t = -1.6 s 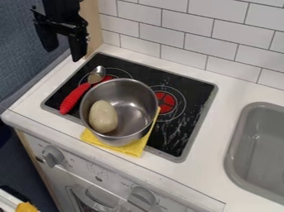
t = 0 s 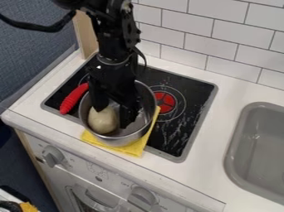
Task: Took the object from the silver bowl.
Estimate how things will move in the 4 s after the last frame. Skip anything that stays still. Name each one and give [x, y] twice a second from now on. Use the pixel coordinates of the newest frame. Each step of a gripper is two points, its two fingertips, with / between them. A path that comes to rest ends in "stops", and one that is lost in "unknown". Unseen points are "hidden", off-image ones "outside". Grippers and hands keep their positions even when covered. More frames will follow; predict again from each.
beige toy potato: [103, 119] [104, 121] [105, 124] [106, 127] [108, 126] [110, 90] [112, 57] [115, 64] [119, 71]
black robot gripper: [100, 110]/[125, 127] [98, 114]/[124, 129] [95, 119]/[123, 132] [94, 123]/[122, 134] [98, 123]/[126, 135] [103, 87]/[126, 98] [106, 55]/[128, 65] [110, 61]/[131, 70] [112, 68]/[133, 78]

